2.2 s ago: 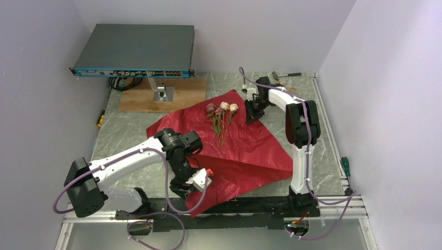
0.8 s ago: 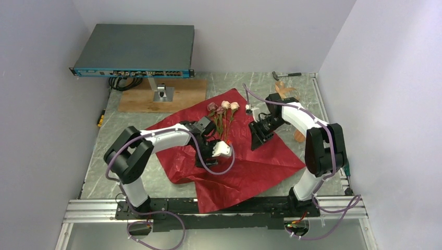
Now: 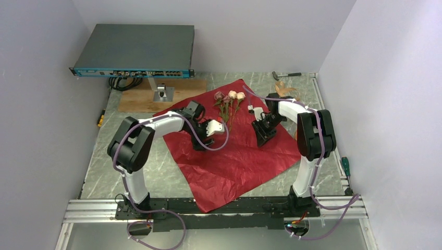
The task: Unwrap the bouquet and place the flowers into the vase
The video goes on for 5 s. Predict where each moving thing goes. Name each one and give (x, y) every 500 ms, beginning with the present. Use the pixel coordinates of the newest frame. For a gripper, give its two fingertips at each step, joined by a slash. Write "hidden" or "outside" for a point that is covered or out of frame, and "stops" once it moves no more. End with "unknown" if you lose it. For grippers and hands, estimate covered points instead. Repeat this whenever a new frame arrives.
cream rose: (236, 109) (236, 109) (236, 109) (236, 109) (236, 109) (237, 109) (241, 108) (262, 99) (297, 85) (321, 89) (325, 96)
robot's left gripper: (205, 139)/(206, 151) (184, 144)/(184, 157) (193, 118)/(199, 130) (187, 111)/(196, 120) (186, 110)/(195, 120) (184, 111)/(194, 121) (184, 111)/(193, 121) (187, 110)/(198, 124) (191, 109)/(203, 123) (195, 106)/(207, 119) (195, 106)/(207, 118)
robot's right gripper: (259, 146)/(262, 144) (260, 145)/(264, 143) (250, 114)/(256, 114) (237, 97)/(242, 97) (237, 99)/(242, 100) (237, 103)/(240, 103) (239, 103)/(239, 103) (253, 81)/(254, 81) (291, 73)/(292, 73) (335, 84)/(335, 84) (330, 88)/(330, 89)

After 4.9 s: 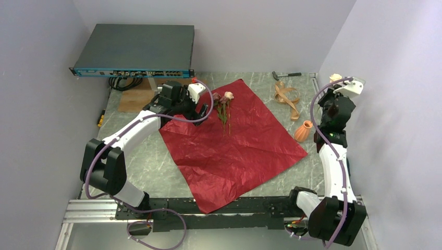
cream rose: (326, 96) (321, 99) (316, 107) stops
cream rose: (229, 109) (229, 109) (229, 109) (229, 109) (229, 109) (229, 109) (229, 109) (231, 107) (235, 105) (239, 103) (268, 80)
robot's left gripper: (195, 105)/(207, 118) (195, 106)/(207, 118) (195, 106)/(207, 119) (196, 106)/(208, 117) (195, 108)/(208, 118) (191, 110)/(204, 118) (188, 119)/(199, 131) (186, 121)/(197, 134) (184, 121)/(195, 135) (184, 121)/(195, 135) (189, 118)/(200, 131)
robot's right gripper: (331, 88)/(331, 88) (326, 91)/(326, 91) (320, 98)/(322, 99) (313, 101)/(323, 105) (283, 83)/(296, 83) (249, 91)/(258, 90) (231, 102)/(237, 100) (227, 108)/(232, 107) (228, 110)/(229, 109) (236, 102)/(236, 102) (266, 79)/(266, 79)

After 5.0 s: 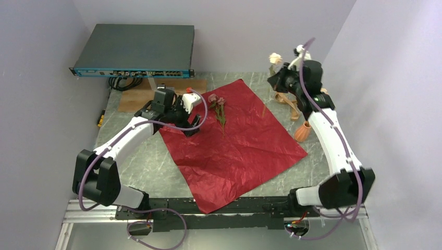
cream rose: (271, 78) (322, 84) (333, 93) (331, 93) (325, 97) (318, 101) (314, 104) stops
robot's left gripper: (189, 117)/(200, 130) (193, 115)/(204, 126) (194, 114)/(205, 126) (194, 114)/(205, 125) (194, 114)/(205, 125) (195, 115)/(206, 126) (195, 115)/(206, 126) (196, 116)/(206, 127) (196, 115)/(206, 126) (203, 119)/(213, 126) (216, 111)/(221, 112)
robot's right gripper: (268, 79)/(268, 79) (316, 84)/(316, 84) (332, 94)/(332, 94) (330, 91)/(330, 91) (324, 96)/(324, 96) (318, 102)/(318, 102) (313, 105)/(323, 108) (324, 72)/(343, 76) (314, 79)/(328, 84) (315, 74)/(331, 78) (315, 71)/(332, 74)

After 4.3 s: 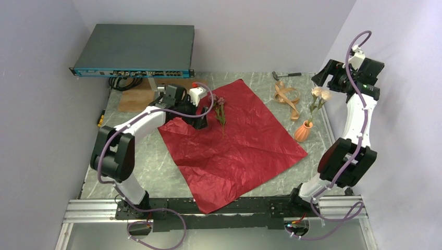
dusty pink rose: (222, 113) (223, 114) (224, 114) (225, 114) (225, 114) (226, 114) (225, 114) (226, 109) (236, 100) (248, 97) (257, 95)
robot's left gripper: (197, 117)/(208, 126) (217, 112)/(222, 113) (212, 112)/(217, 113) (210, 112)/(219, 113) (218, 104)/(225, 106) (223, 107)/(230, 108) (224, 111)/(226, 111) (229, 104)/(229, 104) (241, 91)/(241, 91) (255, 92)/(255, 92) (259, 95)/(259, 95)
robot's right gripper: (313, 78)/(328, 82) (316, 70)/(334, 74) (314, 72)/(331, 75) (312, 75)/(329, 79) (310, 77)/(327, 81) (310, 78)/(327, 81) (310, 78)/(327, 81) (305, 77)/(320, 81) (270, 93)/(280, 93) (257, 92)/(265, 93) (258, 91)/(260, 91)

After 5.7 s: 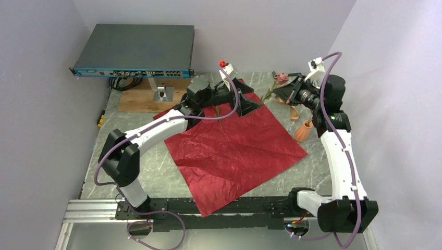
dusty pink rose: (272, 90) (305, 99) (320, 102) (321, 103) (320, 106) (320, 110) stops
dusty pink rose: (217, 110) (217, 110) (217, 110) (217, 110) (217, 110) (217, 110) (217, 110) (217, 110) (219, 112) (221, 109) (239, 95)
robot's left gripper: (253, 90)/(261, 105) (240, 90)/(250, 101) (235, 95)/(247, 106) (233, 95)/(245, 105) (229, 96)/(242, 106) (220, 101)/(236, 108) (210, 104)/(227, 107) (210, 107)/(224, 110) (213, 112)/(221, 114) (221, 112)/(221, 112) (241, 95)/(241, 95)
robot's right gripper: (274, 90)/(274, 90) (310, 97)/(310, 97) (325, 100)/(325, 100) (324, 101)/(325, 101) (320, 107)/(320, 107) (312, 112)/(324, 114) (311, 103)/(330, 106) (309, 101)/(329, 103) (306, 98)/(326, 100) (300, 96)/(317, 97) (278, 99)/(291, 98)

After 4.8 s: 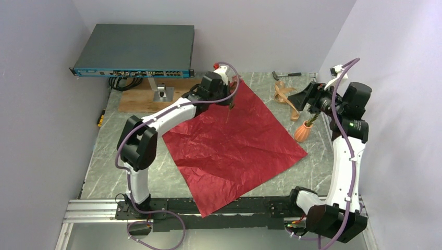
dusty pink rose: (232, 97) (255, 90) (265, 93) (269, 95) (278, 97) (295, 98) (313, 99) (313, 103) (313, 106) (311, 110) (311, 111)
robot's left gripper: (233, 99)/(233, 99) (253, 97)/(253, 97) (262, 102)/(262, 102) (264, 106)/(264, 106) (250, 96)/(258, 109) (244, 96)/(253, 108) (242, 97)/(251, 110) (241, 98)/(251, 110) (240, 98)/(249, 111) (237, 100)/(247, 112) (232, 106)/(242, 118)
robot's right gripper: (289, 97)/(303, 97) (270, 98)/(279, 97) (266, 95)/(271, 95) (268, 95)/(268, 95) (281, 94)/(281, 94) (308, 93)/(308, 92) (313, 97)/(314, 97) (314, 100)/(314, 100) (314, 104)/(314, 104) (309, 113)/(309, 113) (306, 119)/(313, 119)

